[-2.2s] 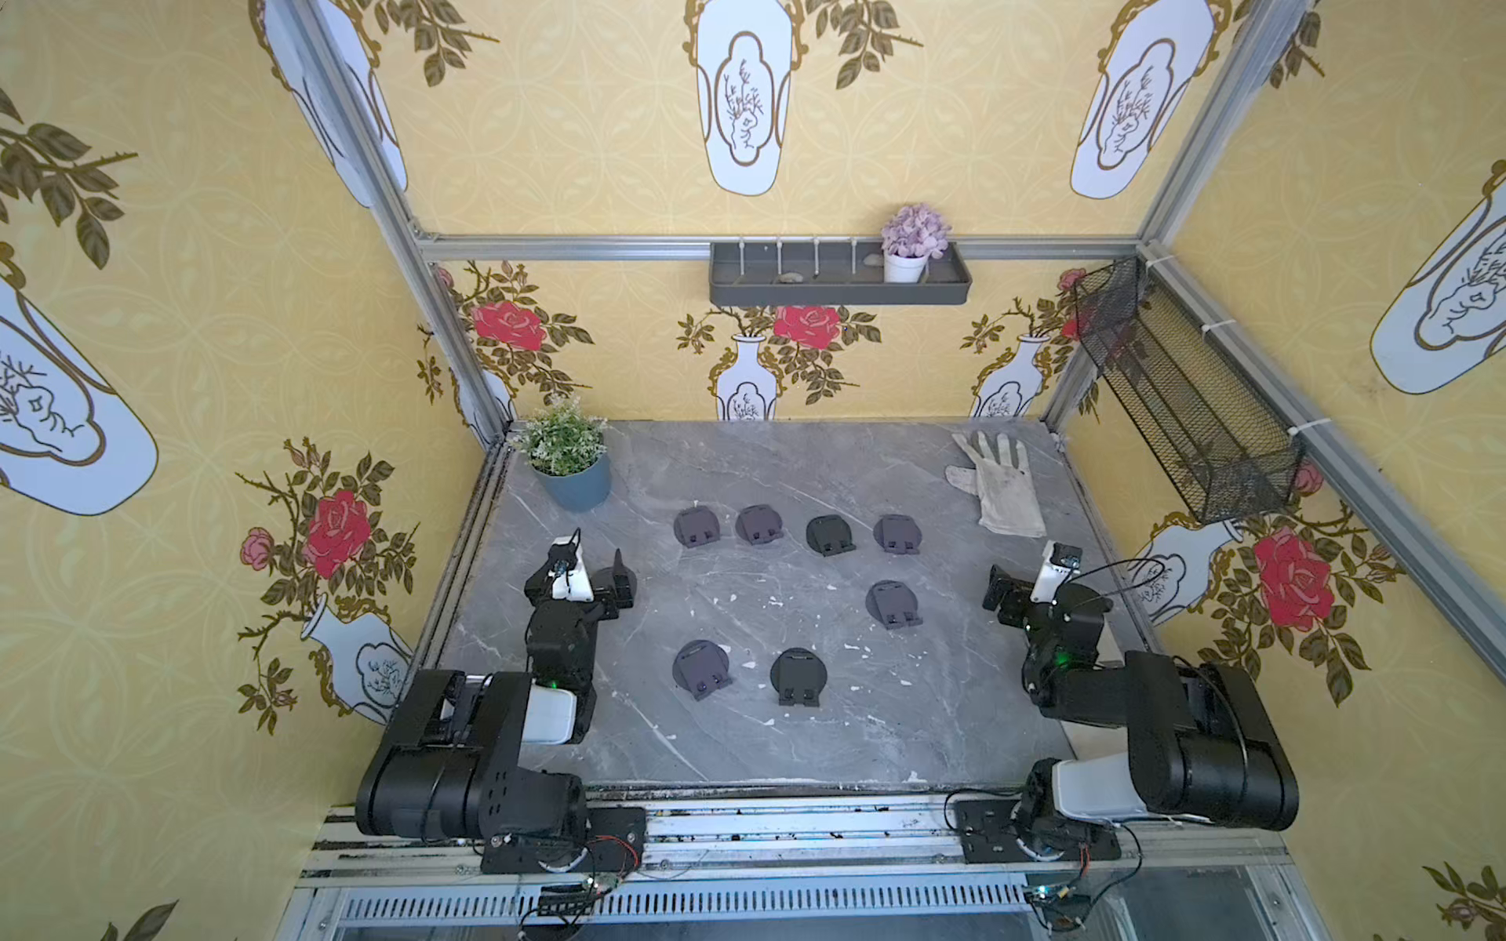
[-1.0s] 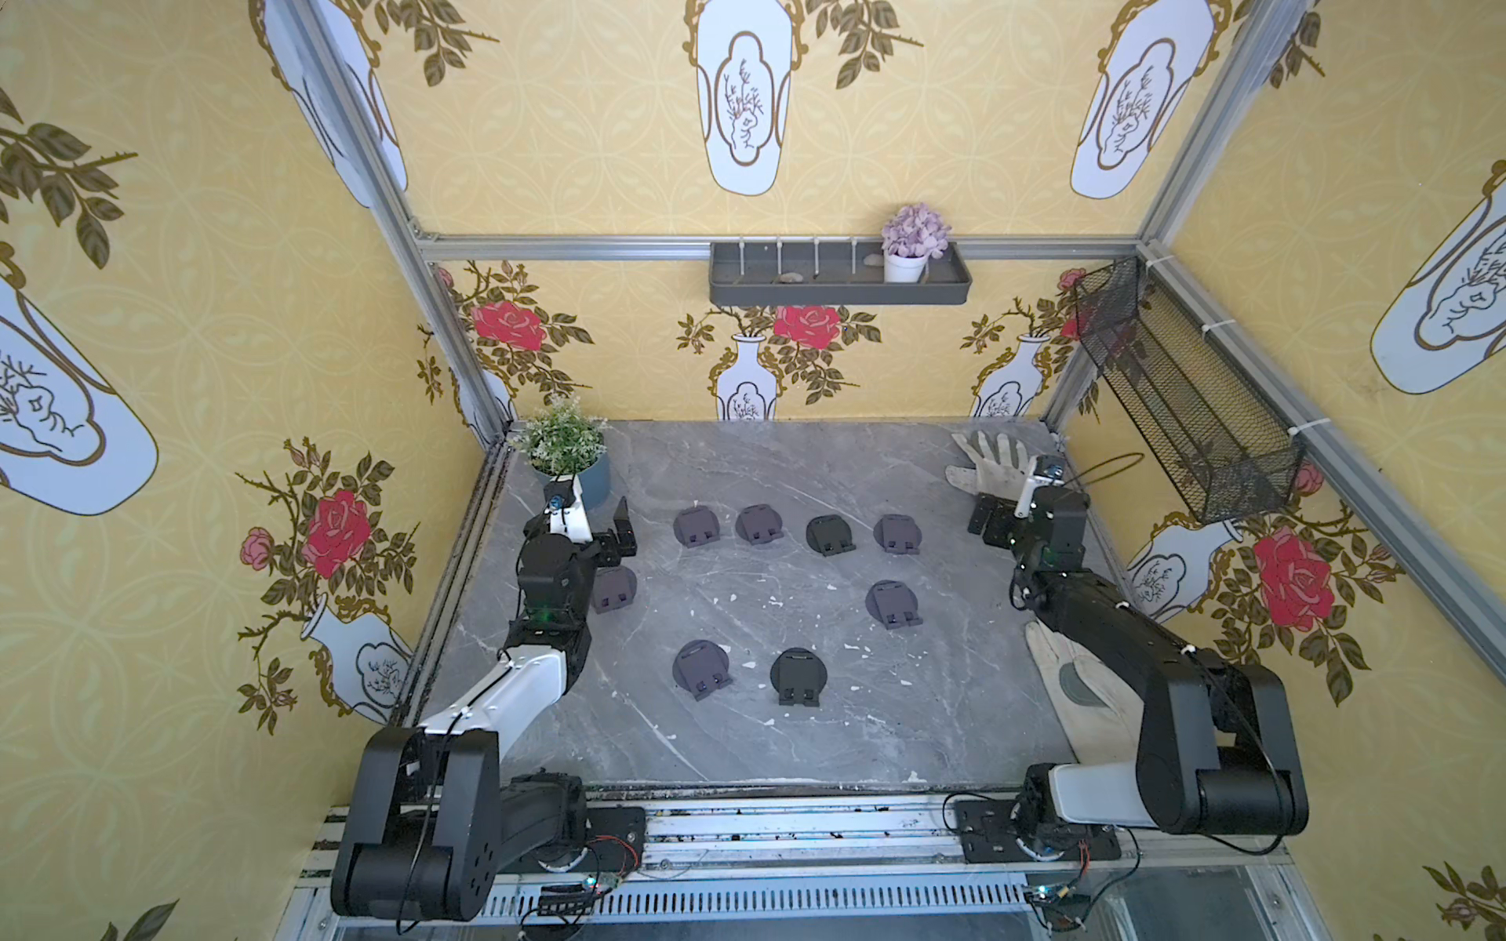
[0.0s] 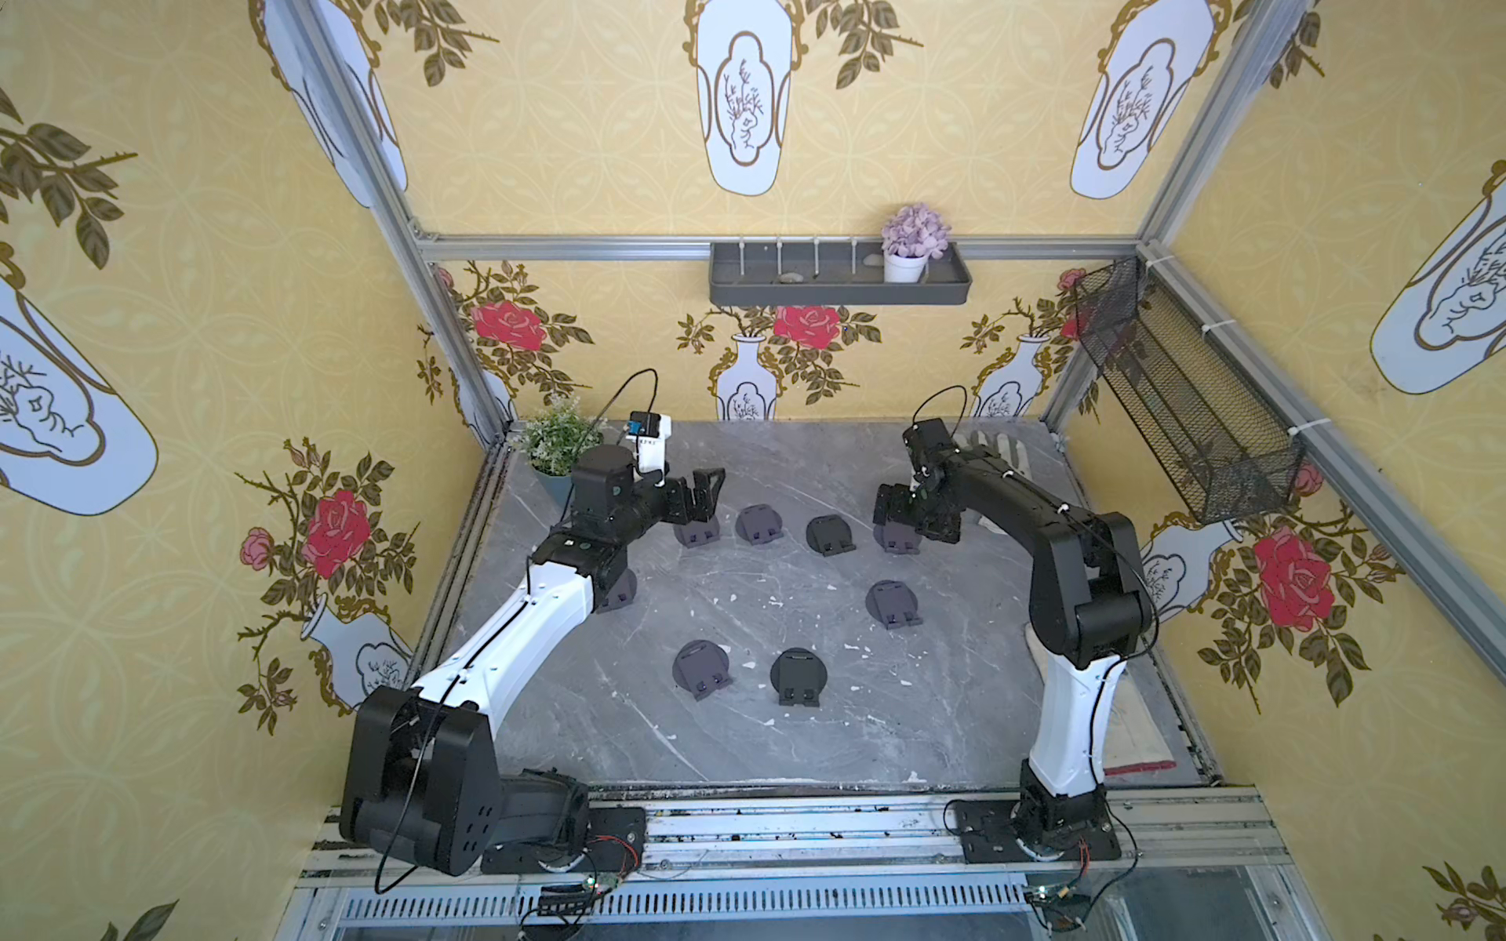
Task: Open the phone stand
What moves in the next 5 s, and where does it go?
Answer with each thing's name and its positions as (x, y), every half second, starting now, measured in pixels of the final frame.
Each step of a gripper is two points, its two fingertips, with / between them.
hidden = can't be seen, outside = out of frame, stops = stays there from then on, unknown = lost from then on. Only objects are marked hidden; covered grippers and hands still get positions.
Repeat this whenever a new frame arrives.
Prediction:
purple phone stand: (897, 534) (897, 534) (897, 534) (896, 528) (886, 503) (850, 503) (844, 510) (841, 503) (825, 496) (808, 498) (801, 503)
robot's left gripper: (672, 465)/(724, 473) (725, 489)/(771, 498) (740, 502)/(789, 514) (756, 503)/(808, 515) (783, 526)/(829, 535) (817, 518)/(841, 522) (823, 516)/(840, 518) (837, 514)/(838, 514) (802, 508)/(803, 508) (790, 510)/(791, 510) (776, 512)/(777, 512)
robot's right gripper: (878, 522)/(928, 535) (891, 540)/(926, 550) (881, 544)/(918, 551) (887, 546)/(914, 549) (879, 519)/(909, 525) (840, 532)/(871, 533) (837, 538)/(869, 536) (837, 531)/(869, 528) (823, 523)/(852, 520) (813, 524)/(841, 521) (792, 510)/(839, 511)

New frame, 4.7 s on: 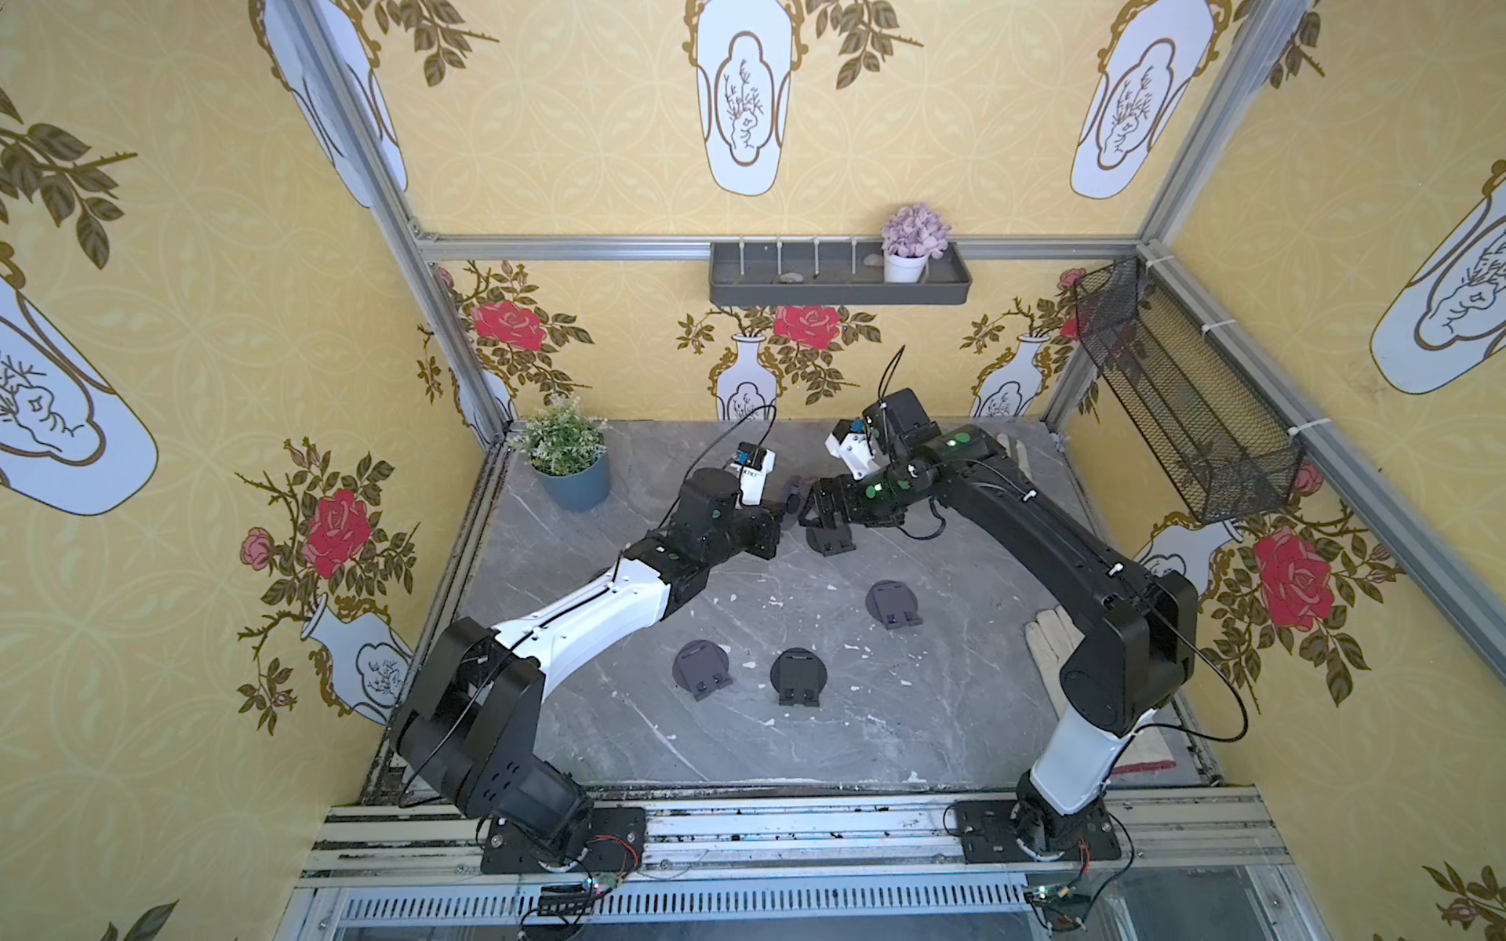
robot's right gripper: (799, 522)/(848, 520) (787, 501)/(834, 502) (783, 492)/(823, 494) (782, 505)/(816, 509) (776, 492)/(805, 497) (777, 489)/(797, 492) (780, 486)/(801, 488) (788, 477)/(815, 476) (791, 486)/(819, 483) (778, 495)/(825, 493) (767, 480)/(811, 483)

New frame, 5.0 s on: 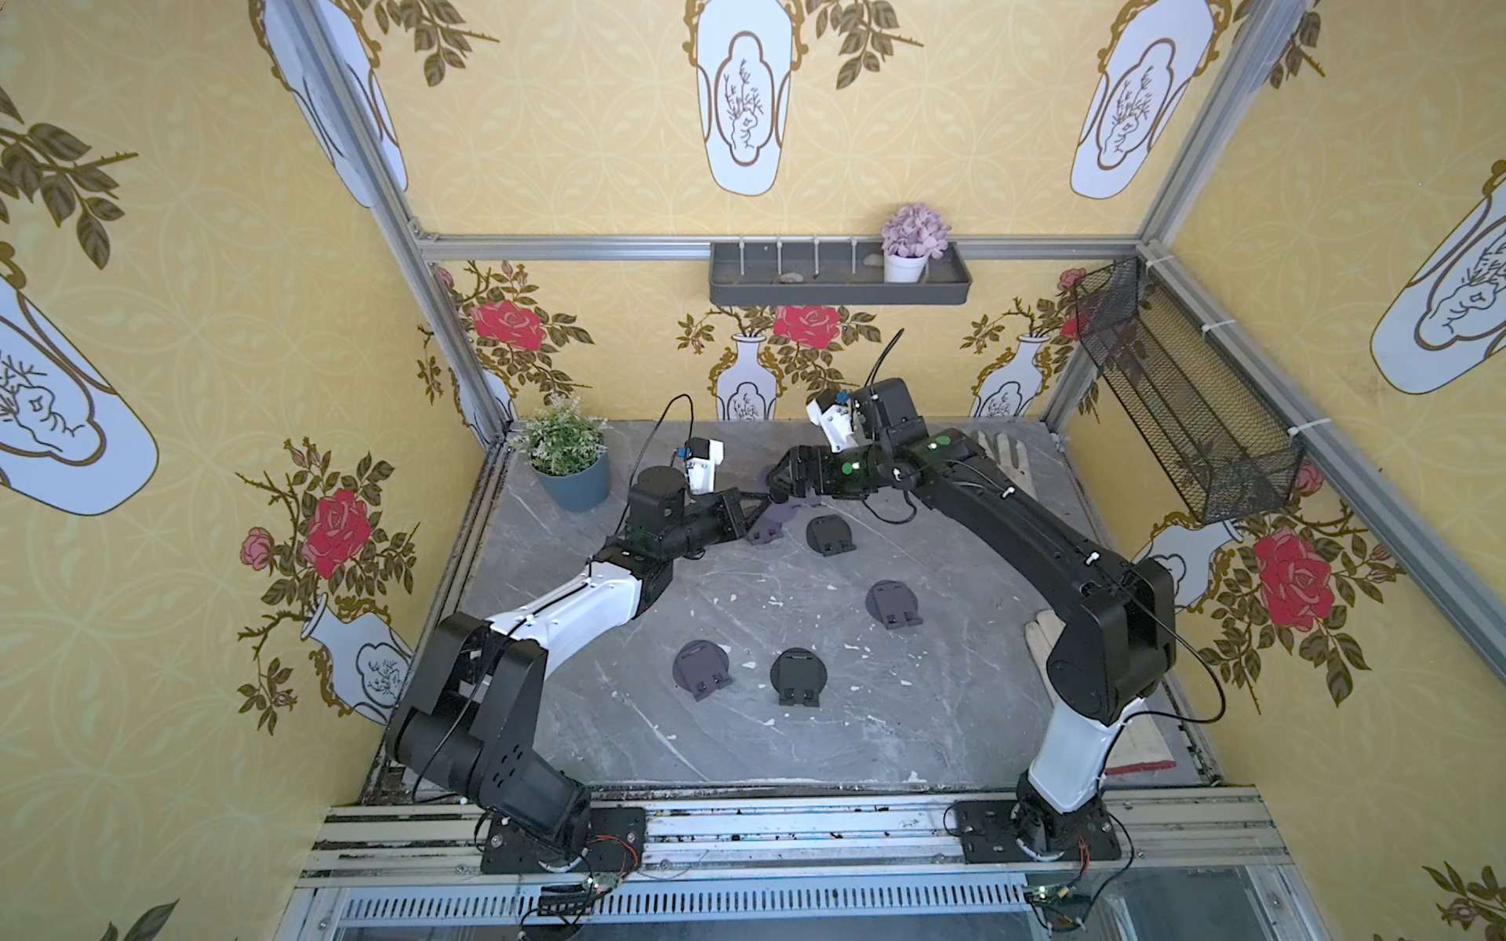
purple phone stand: (779, 494) (779, 494) (804, 485) (842, 471) (882, 468) (903, 485) stops
robot's left gripper: (768, 499)/(769, 499) (770, 501)/(771, 500) (751, 496)/(788, 488) (747, 505)/(784, 497) (751, 517)/(788, 509) (753, 527)/(792, 519) (759, 529)/(798, 523) (761, 528)/(801, 522) (761, 535)/(802, 532) (767, 555)/(809, 559) (779, 576)/(821, 583)
robot's right gripper: (767, 480)/(810, 483) (769, 477)/(794, 477) (789, 472)/(817, 473) (829, 451)/(857, 455) (870, 447)/(897, 453) (888, 474)/(915, 481) (881, 478)/(927, 490) (891, 467)/(941, 479) (876, 500)/(930, 510) (853, 571)/(908, 577) (861, 608)/(916, 612)

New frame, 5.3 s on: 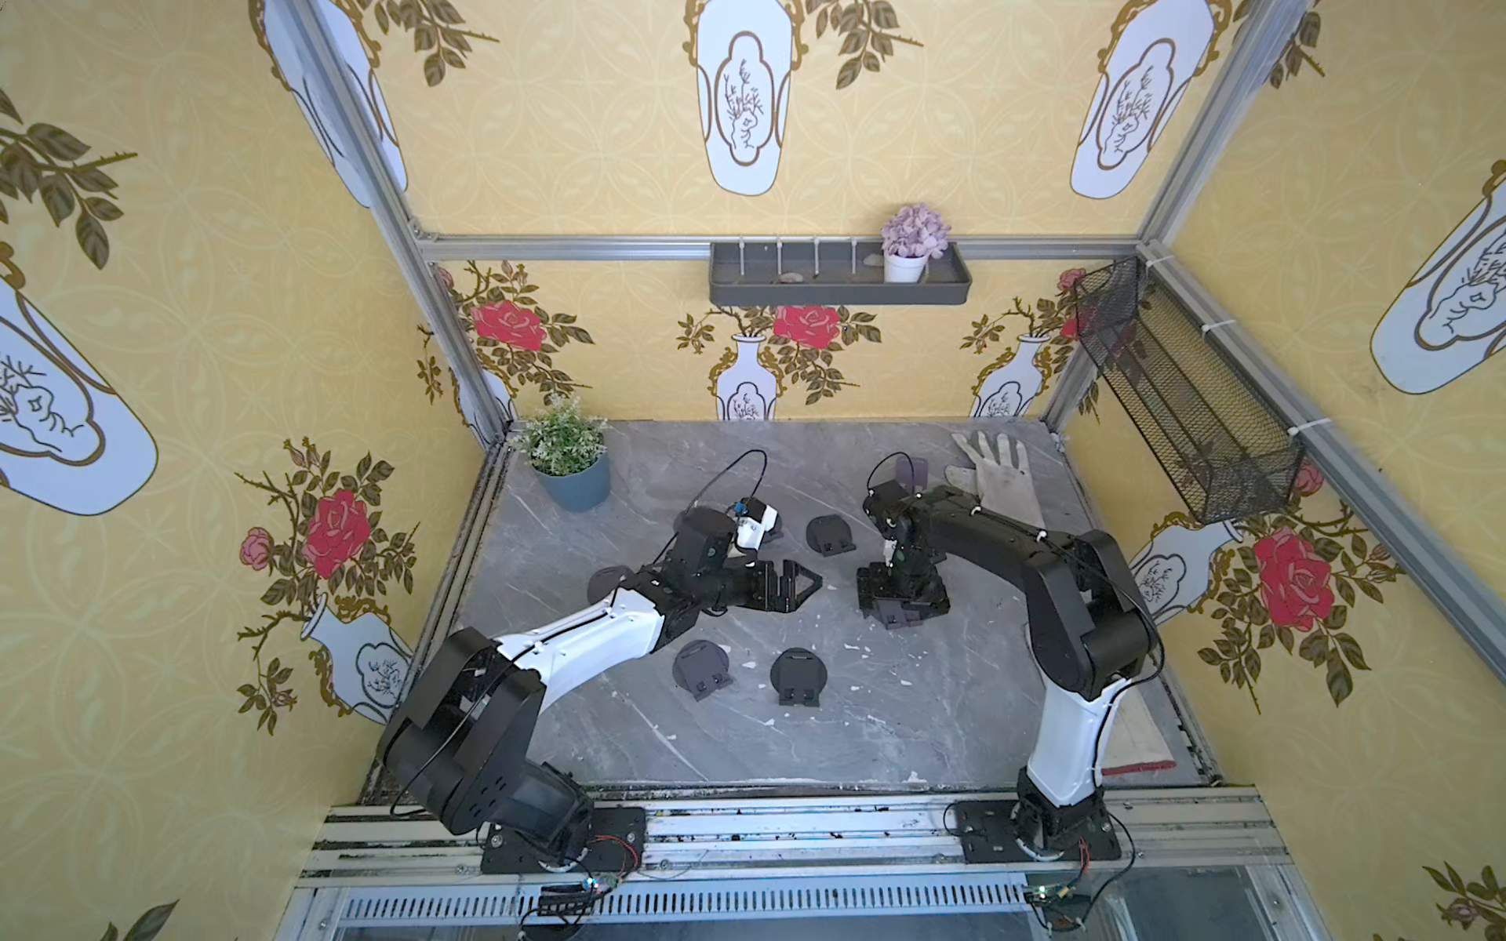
purple phone stand: (892, 605) (892, 605) (886, 587) (864, 539) (854, 528) (854, 532) (853, 523) (852, 515) (848, 515) stops
robot's left gripper: (779, 577)/(821, 583) (779, 576)/(821, 581) (784, 566)/(826, 568) (808, 551)/(846, 544) (813, 541)/(849, 533) (814, 550)/(842, 543) (827, 542)/(849, 536) (850, 530)/(851, 530) (840, 529)/(841, 529) (834, 530)/(835, 530) (827, 529)/(828, 529)
robot's right gripper: (867, 616)/(920, 618) (879, 627)/(921, 628) (880, 615)/(912, 616) (848, 568)/(880, 572) (842, 564)/(872, 567) (848, 564)/(880, 567) (843, 558)/(874, 561) (840, 549)/(871, 552) (844, 548)/(875, 551) (846, 549)/(877, 551) (822, 532)/(874, 537)

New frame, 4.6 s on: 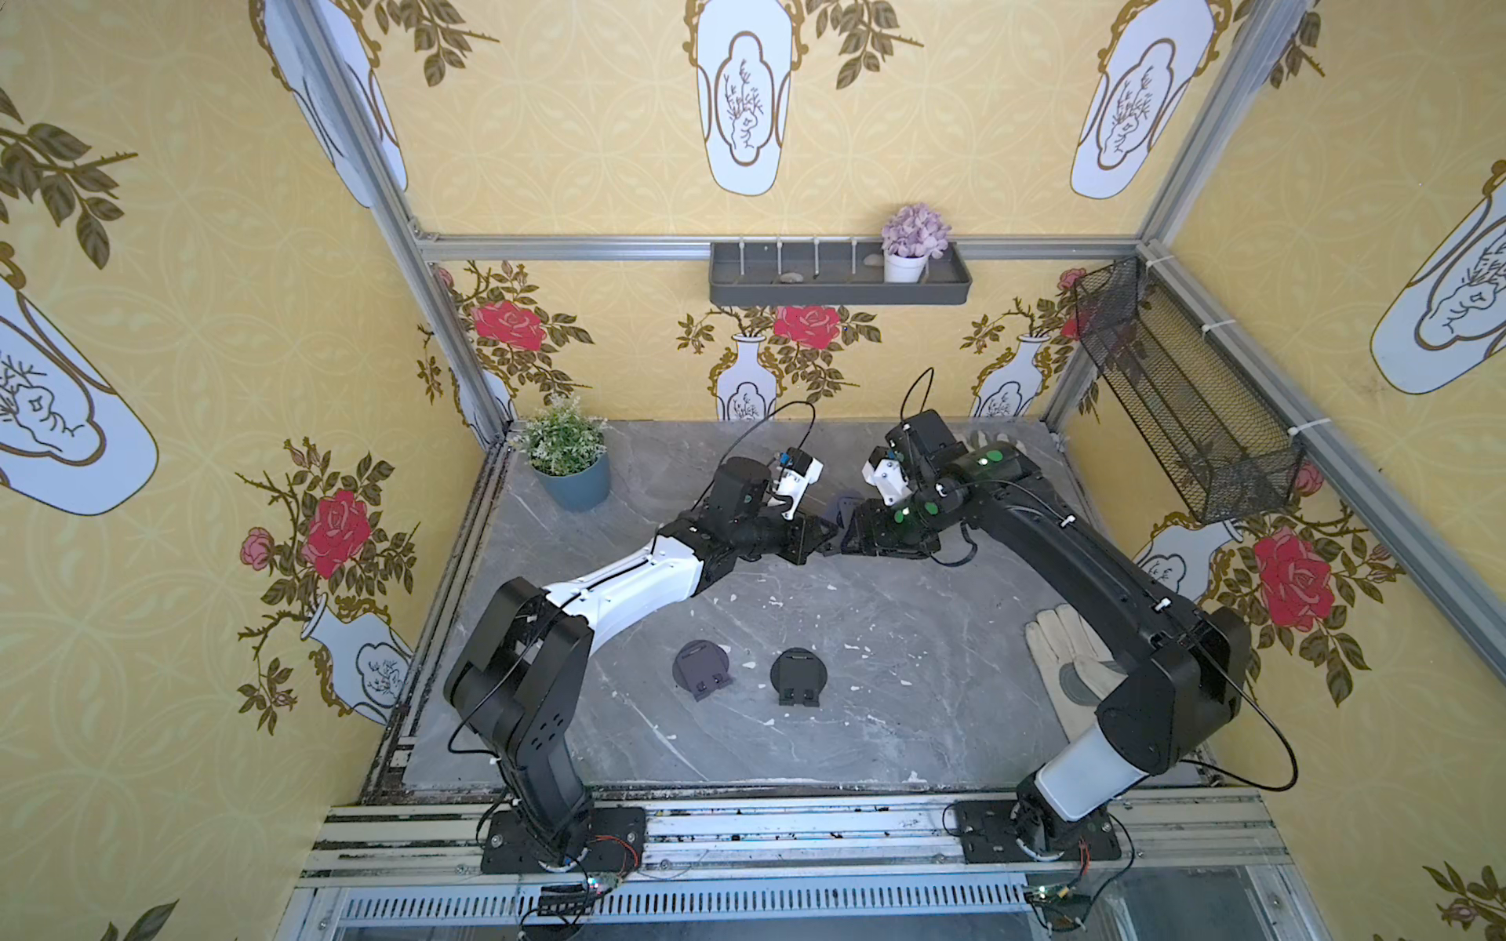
robot's left gripper: (833, 530)/(834, 530) (827, 530)/(828, 531) (827, 534)/(828, 534) (828, 535)/(829, 536) (834, 528)/(834, 528) (838, 524)/(839, 524) (835, 532)/(836, 532) (828, 533)/(829, 533) (818, 535)/(819, 535) (818, 535)/(819, 534) (800, 535)/(841, 525)
robot's right gripper: (844, 549)/(875, 551) (823, 527)/(875, 533) (825, 510)/(871, 519) (820, 509)/(853, 517) (830, 501)/(859, 505) (840, 492)/(872, 493) (844, 503)/(878, 502) (832, 509)/(881, 509) (809, 516)/(862, 521) (821, 515)/(852, 518) (835, 510)/(865, 513)

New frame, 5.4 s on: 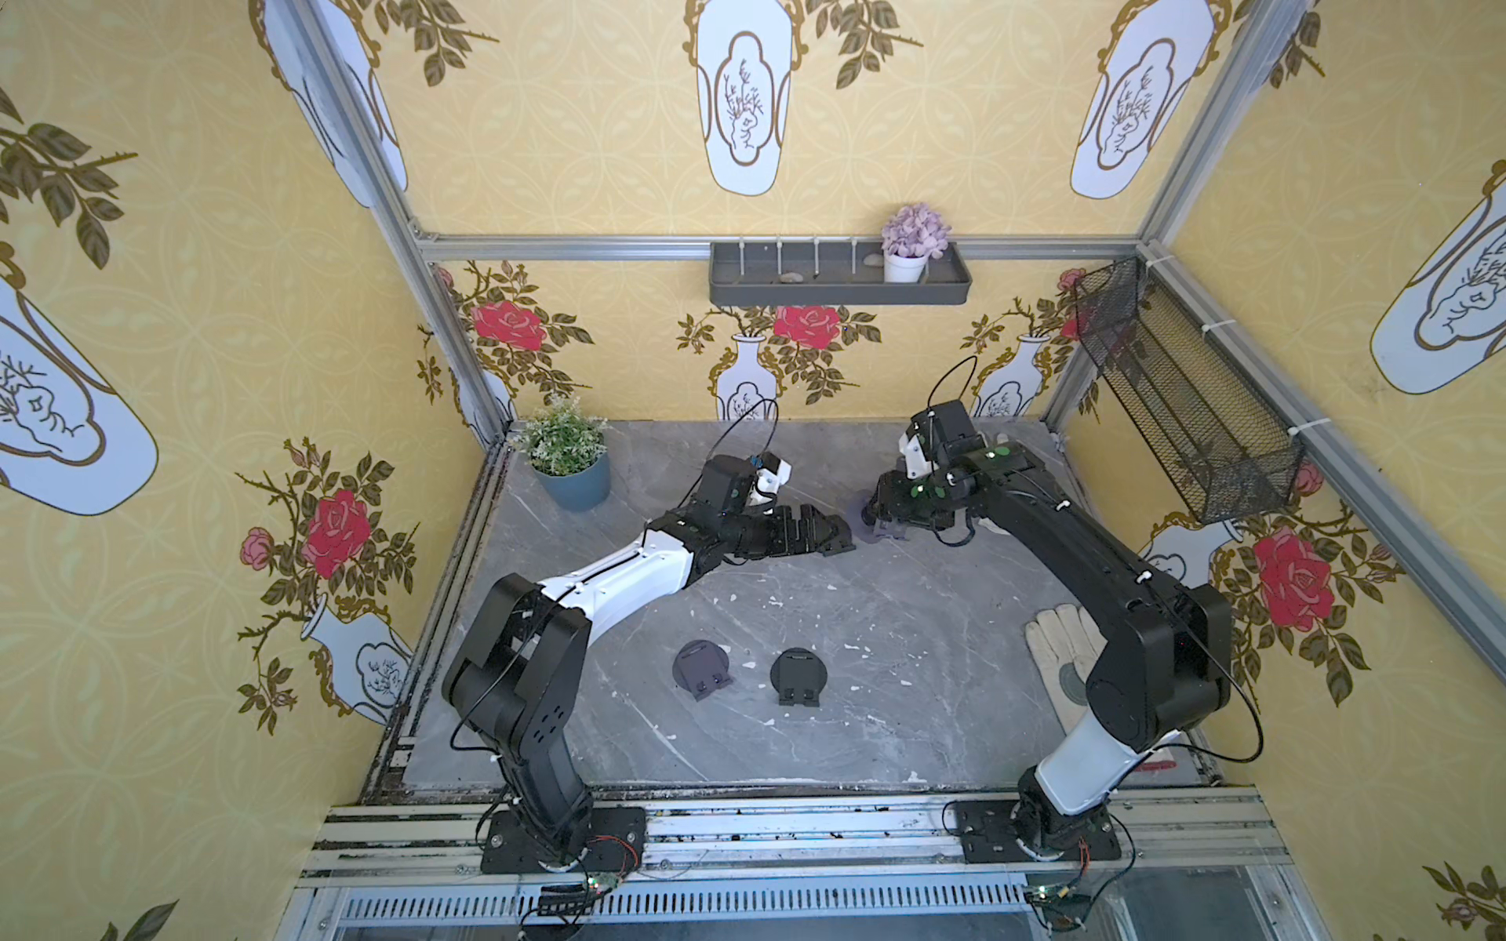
purple phone stand: (878, 513) (912, 523) (951, 525) (955, 535) (958, 541) (958, 541) (958, 541) (958, 541) (958, 541) hidden hidden
robot's left gripper: (797, 538)/(838, 531) (791, 554)/(832, 549) (792, 559)/(833, 554) (793, 559)/(833, 554) (792, 563)/(832, 557) (790, 567)/(830, 561) (789, 566)/(829, 561) (776, 577)/(817, 573) (745, 595)/(788, 588) (730, 602)/(773, 594) (730, 602)/(772, 592)
robot's right gripper: (870, 510)/(901, 516) (918, 525)/(950, 533) (942, 519)/(974, 526) (949, 534)/(981, 540) (938, 531)/(991, 541) (946, 493)/(1004, 509) (882, 486)/(943, 495) (829, 505)/(884, 511) (809, 536)/(860, 536) (817, 545)/(863, 539) (819, 556)/(850, 550)

